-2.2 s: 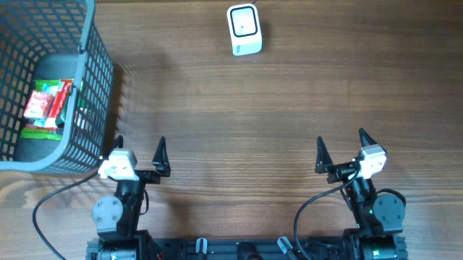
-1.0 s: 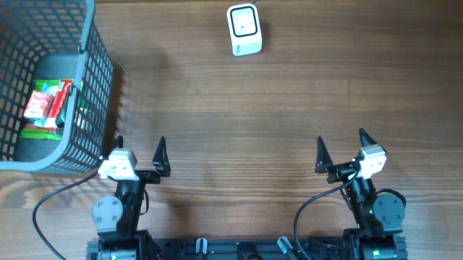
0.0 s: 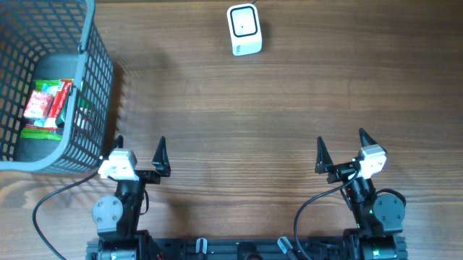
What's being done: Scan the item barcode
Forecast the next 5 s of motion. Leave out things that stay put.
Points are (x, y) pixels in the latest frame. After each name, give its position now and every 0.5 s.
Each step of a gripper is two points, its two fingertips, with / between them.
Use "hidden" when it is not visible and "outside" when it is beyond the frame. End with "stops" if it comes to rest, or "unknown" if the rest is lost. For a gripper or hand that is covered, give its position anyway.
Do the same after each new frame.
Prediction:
small jar with green lid: (77, 112) (77, 112) (77, 112) (77, 112) (77, 112) (77, 112) (77, 112) (75, 88) (73, 63) (180, 71) (247, 100)
left gripper: (120, 136)/(163, 136) (123, 135)/(166, 137) (135, 130)/(180, 137) (122, 16)/(129, 59) (101, 43)/(104, 81) (81, 70)/(80, 104) (61, 97)/(55, 126) (66, 74)/(65, 104) (70, 51)/(74, 82) (183, 59)/(182, 84) (255, 90)/(242, 105)

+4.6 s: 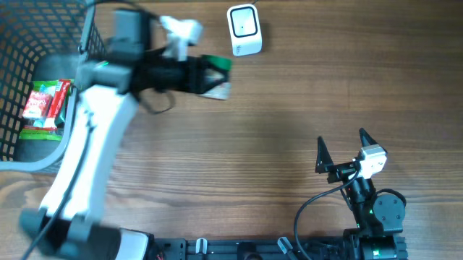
small jar with green lid: (216, 77) (255, 106) (283, 118) (299, 121) stops
left gripper: (220, 65)/(217, 88) (263, 96)/(249, 109) (293, 111)/(272, 117) (311, 115)/(287, 118) (315, 109)/(285, 112) (272, 83)/(247, 87) (60, 55)/(58, 75) (47, 71)/(49, 95) (59, 82)/(58, 105) (62, 87)/(60, 110) (62, 89)/(60, 110)

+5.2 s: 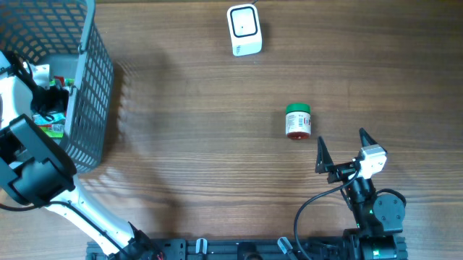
green snack bag: (49, 108) (40, 97) (35, 66) (163, 85) (191, 105) (219, 126) stops
red stick packet: (56, 102) (56, 100) hidden (178, 77) (216, 100) (255, 123) stops
teal wrapped packet: (49, 104) (40, 95) (34, 67) (161, 54) (192, 86) (222, 118) stops
left gripper: (62, 90)/(60, 110) (49, 85)/(49, 100) (40, 59)/(43, 77) (171, 77)/(172, 100) (200, 97)/(200, 117) (230, 116)/(229, 134) (176, 82)/(181, 101) stops
right gripper: (320, 136)/(361, 129) (320, 136)/(361, 129) (320, 136)/(361, 129) (320, 136)/(361, 129) (320, 136)/(361, 129) (320, 136)/(361, 129) (320, 136)/(361, 129) (320, 136)/(361, 129) (320, 136)/(361, 129) (315, 139)/(350, 136) (331, 97)/(376, 108)

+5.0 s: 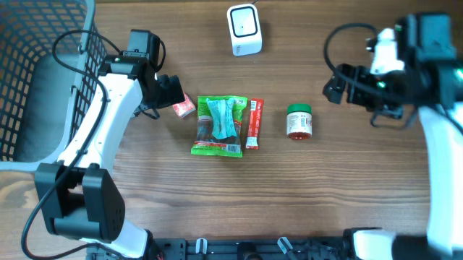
small jar with green lid: (298, 121) (298, 121) (298, 121) (298, 121) (298, 121) (298, 121) (294, 118) hidden hidden (285, 129) (285, 129)
right gripper: (331, 97)/(376, 108) (297, 91)/(338, 95) (292, 99)/(331, 102) (286, 107)/(324, 109) (283, 114)/(317, 115) (287, 116)/(312, 117) (283, 114)/(307, 116) (278, 119)/(303, 119) (274, 124)/(299, 122) (272, 123)/(307, 124) (286, 114)/(324, 127)

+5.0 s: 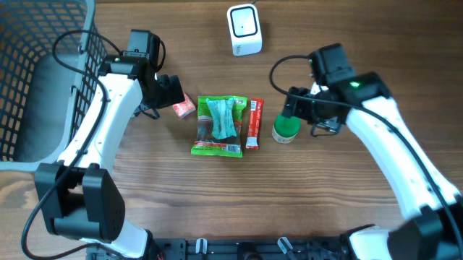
right gripper: (286, 114)/(324, 127) (271, 121)/(305, 131) (272, 125)/(299, 128) (274, 126)/(303, 126) (274, 123)/(301, 125) (273, 123)/(300, 123) (270, 113)/(306, 112) (270, 117)/(304, 119) (272, 123)/(299, 123) (270, 125)/(297, 123) (268, 127)/(296, 123)

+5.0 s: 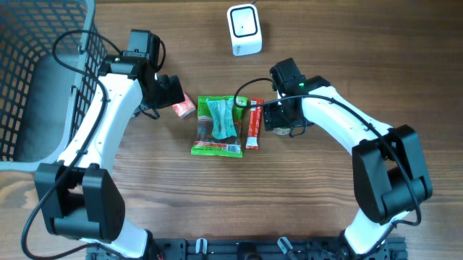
small jar with green lid: (282, 121) (282, 121) (281, 121) (283, 112) (286, 65) (265, 19) hidden hidden (355, 110) (356, 119) (354, 122)
right gripper: (268, 127)/(296, 123) (269, 127)/(295, 122) (269, 126)/(295, 121) (270, 120)/(297, 114) (271, 74)/(300, 70) (246, 27)/(274, 22) (230, 11)/(254, 7) (243, 9)/(269, 4) (325, 87)/(350, 91) (346, 93)/(381, 102) (273, 107)/(311, 113)

